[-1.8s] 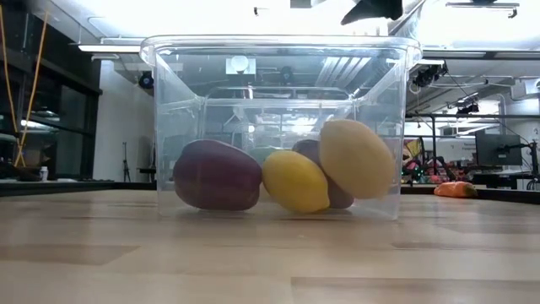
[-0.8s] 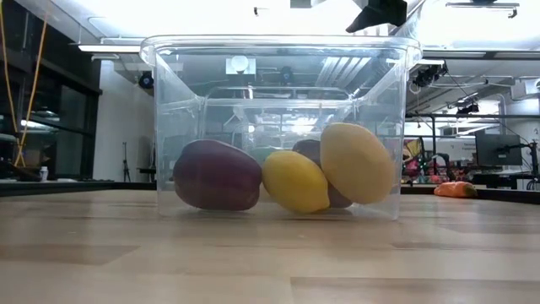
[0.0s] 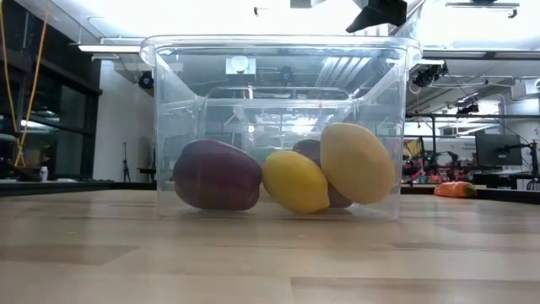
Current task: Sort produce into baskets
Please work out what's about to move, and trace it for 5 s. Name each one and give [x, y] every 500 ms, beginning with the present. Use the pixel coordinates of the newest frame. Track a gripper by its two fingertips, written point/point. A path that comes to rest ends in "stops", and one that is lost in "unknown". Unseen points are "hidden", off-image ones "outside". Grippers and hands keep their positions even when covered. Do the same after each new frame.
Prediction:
red round fruit: hidden hidden hidden hidden [89, 5] [252, 7] [266, 35] [280, 62] [286, 68] [288, 65] [288, 57]
robot's left gripper: outside outside outside outside outside [249, 20]/outside [268, 45]/[276, 25] [283, 74]/[288, 56] [285, 76]/[292, 55] [286, 71]/[294, 49] [286, 71]/[294, 49]
robot's right gripper: outside/[348, 31] outside/[348, 31] outside/[349, 31] outside/[350, 33] [347, 4]/[356, 38] [346, 4]/[356, 39] [334, 19]/[355, 43] outside/[340, 30] outside/[338, 29] stops

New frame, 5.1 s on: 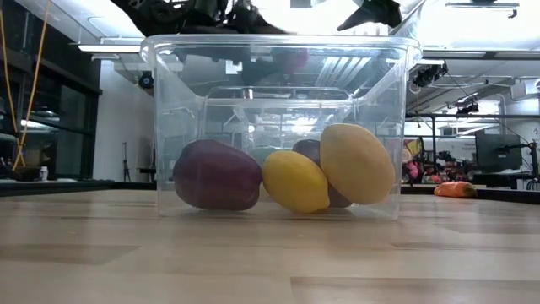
red round fruit: [289, 55] [267, 54] [251, 81] hidden hidden hidden hidden hidden hidden hidden hidden
red fruit with green leaves: hidden hidden hidden hidden hidden hidden hidden hidden hidden [470, 53] [339, 13]
robot's left gripper: [290, 67]/[293, 40] [246, 72]/[226, 25] [259, 82]/[242, 31] [261, 72]/[260, 37] [254, 76]/[262, 53] stops
robot's right gripper: outside/[338, 28] [330, 1]/[345, 36] [334, 5]/[348, 39] outside/[358, 33] outside outside outside outside outside [468, 54]/[484, 65] outside/[346, 33]

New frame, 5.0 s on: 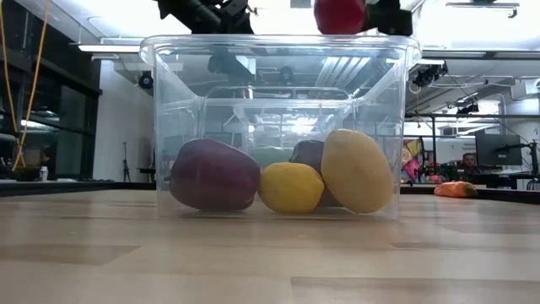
red fruit with green leaves: [339, 13] [328, 19] [292, 96] [269, 138] [263, 144] stops
red fruit with green leaves: hidden hidden hidden hidden hidden hidden hidden hidden [368, 29] [346, 63] [324, 97]
tan potato: [357, 171] [357, 171] [351, 175] [347, 178] stops
robot's left gripper: [252, 76]/[265, 55] [252, 76]/[265, 54] [253, 76]/[266, 54] [254, 75]/[266, 53] [257, 70]/[270, 48] stops
robot's right gripper: outside/[346, 33] [323, 3]/[333, 44] outside/[335, 48] outside outside outside outside outside [341, 1]/[350, 40] [309, 4]/[323, 42] outside/[337, 49]

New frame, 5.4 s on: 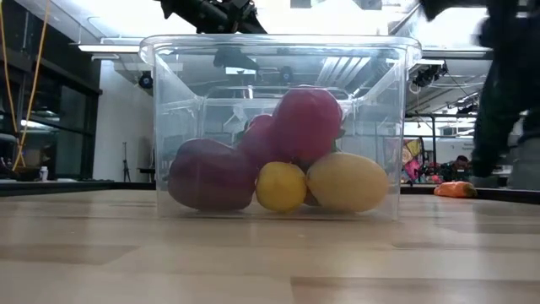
red bell pepper: hidden hidden hidden hidden hidden hidden [398, 34] [348, 45] [332, 126] [363, 159] [363, 159]
robot's left gripper: [259, 67]/[272, 44] [261, 64]/[274, 41] [262, 63]/[275, 40] [263, 62]/[276, 38] [263, 62]/[276, 38] [263, 62]/[276, 38] [262, 63]/[275, 40] [259, 69]/[272, 42] [256, 18]/outside [256, 14]/outside [227, 25]/outside
robot's right gripper: [489, 50]/[497, 80] outside outside outside outside outside [421, 48]/[431, 58] [325, 33]/[331, 47] [317, 45]/[330, 74] [352, 70]/[377, 80] [428, 157]/[470, 158]

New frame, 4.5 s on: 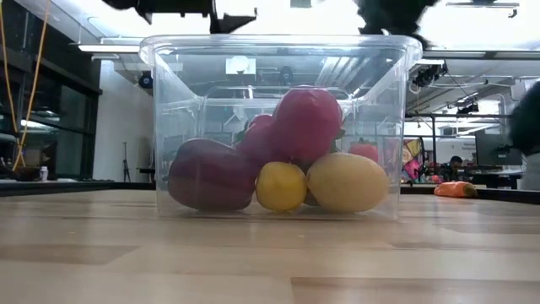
orange carrot: [456, 190] [456, 190] [456, 190] [456, 190] [455, 190] [453, 190] [452, 190] [450, 190] [448, 190] [433, 155] [407, 84]
robot's left gripper: [256, 14]/outside [227, 25]/outside [216, 28]/outside [214, 32]/[214, 0] [210, 36]/[211, 5] [208, 40]/[210, 10] [208, 46]/[211, 16] stops
robot's right gripper: [352, 70]/[377, 80] [428, 157]/[470, 158] [434, 172]/[474, 169] [439, 193]/[480, 186] [430, 188]/[470, 183] [428, 192]/[469, 188] [434, 200]/[473, 194] [430, 198]/[466, 193] [442, 203]/[468, 199] [443, 192]/[451, 190] [354, 74]/[358, 79]

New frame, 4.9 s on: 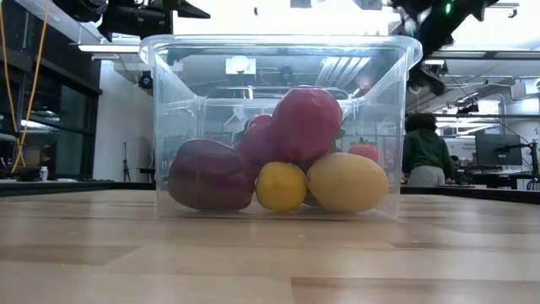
robot's left gripper: [208, 46]/[211, 17] [236, 15]/outside outside outside outside [151, 22]/[151, 22] [153, 27]/[153, 27] stops
robot's right gripper: [374, 100]/[380, 103] [304, 72]/[313, 85] [292, 29]/[303, 64] outside/[362, 21] [400, 12]/[400, 12] [433, 6]/[433, 6] [419, 8]/[419, 8] [417, 57]/[417, 57] [419, 73]/[419, 73] [423, 110]/[423, 110] [428, 76]/[428, 76]

